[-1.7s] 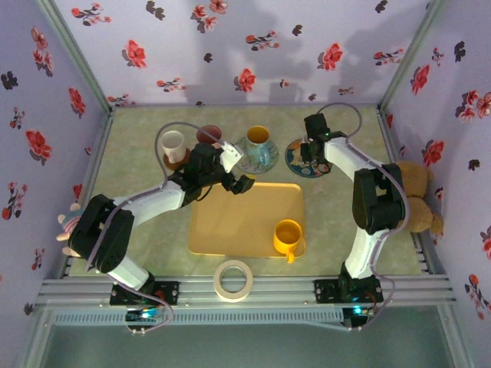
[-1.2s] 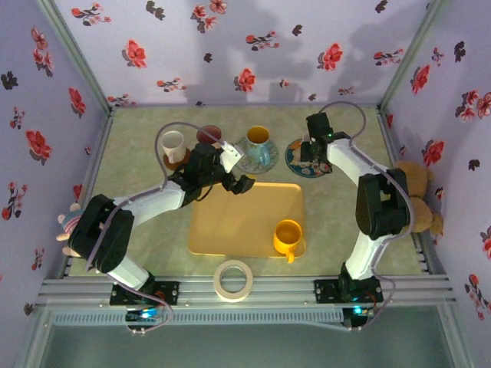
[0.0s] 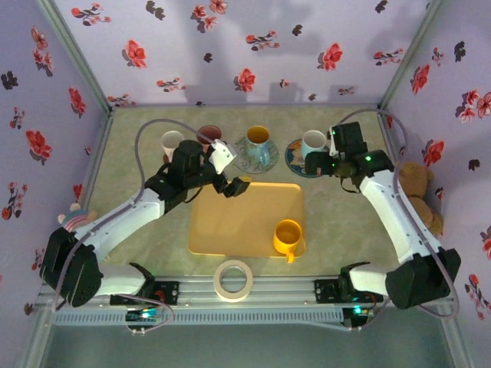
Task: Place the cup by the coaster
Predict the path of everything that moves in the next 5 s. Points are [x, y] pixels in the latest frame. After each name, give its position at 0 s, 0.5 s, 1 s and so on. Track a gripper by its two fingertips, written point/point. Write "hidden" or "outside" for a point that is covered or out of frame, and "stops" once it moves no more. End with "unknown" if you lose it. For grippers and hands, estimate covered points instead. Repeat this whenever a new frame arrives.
yellow mug: [288, 238] [288, 238] [288, 238] [288, 238] [288, 238] [290, 236] [291, 231] [288, 227] [285, 223] stops
robot's left gripper: [234, 155]/[250, 178] [234, 166]/[249, 190] [229, 179]/[244, 203] [225, 185]/[240, 209] [220, 190]/[236, 214] [221, 190]/[237, 213] stops
robot's right gripper: [312, 164]/[341, 165] [302, 189]/[331, 186] [295, 206]/[323, 199] [289, 226]/[317, 218] [285, 247]/[311, 236] [283, 247]/[307, 238] [285, 239]/[306, 234] [282, 236]/[302, 228] [275, 230]/[297, 220] [279, 230]/[302, 222] [282, 236]/[299, 232]

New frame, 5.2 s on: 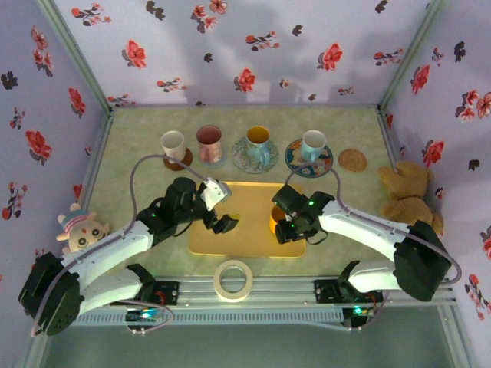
yellow mug: [282, 221] [283, 220] [283, 219] [283, 212] [283, 205] [291, 186] [310, 172] [327, 164] [338, 157] [350, 149] [355, 146]
robot's left gripper: [225, 192]/[239, 215] [226, 199]/[239, 223] [227, 199]/[240, 222] [227, 199]/[240, 222] [227, 191]/[242, 215] [234, 174]/[249, 199] [243, 164]/[259, 188] [251, 161]/[266, 184] [257, 157]/[271, 179] [261, 152]/[276, 174] [263, 153]/[277, 175]
robot's right gripper: [283, 237]/[298, 233] [284, 234]/[295, 232] [286, 233]/[294, 231] [289, 231]/[293, 230] [290, 222]/[294, 221] [296, 200]/[301, 199] [314, 191]/[319, 191] [334, 179]/[339, 179] [345, 169]/[350, 170] [346, 163]/[350, 164] [349, 160]/[353, 161]

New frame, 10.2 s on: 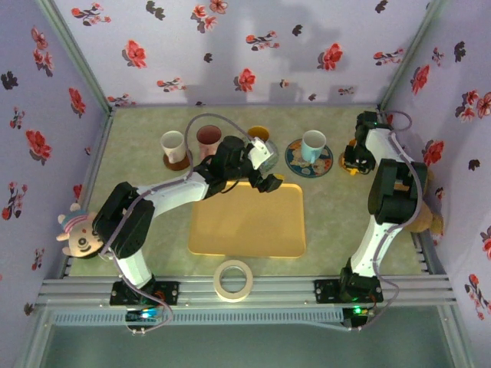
robot's left gripper: [270, 155]/[283, 177] [270, 155]/[283, 177] [270, 153]/[284, 176] [261, 131]/[280, 154] [211, 116]/[240, 134] [143, 161]/[175, 164] [135, 174]/[165, 172] [130, 172]/[159, 169] [126, 173]/[154, 169] [129, 174]/[156, 170] [133, 170]/[159, 167]
robot's right gripper: [352, 168]/[356, 170] [349, 168]/[359, 171] [347, 158]/[370, 166] [344, 146]/[372, 154] [333, 152]/[361, 157] [339, 171]/[367, 178] [344, 180]/[371, 188] [346, 181]/[373, 190] [345, 177]/[371, 186] [343, 170]/[369, 179] [327, 167]/[353, 170]

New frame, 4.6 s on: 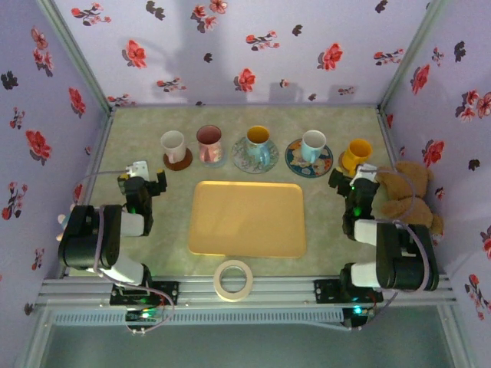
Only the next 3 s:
robot's right gripper: [340, 169]/[366, 178] [325, 167]/[350, 169] [323, 166]/[348, 167] [330, 166]/[356, 171] [339, 167]/[365, 175] stops

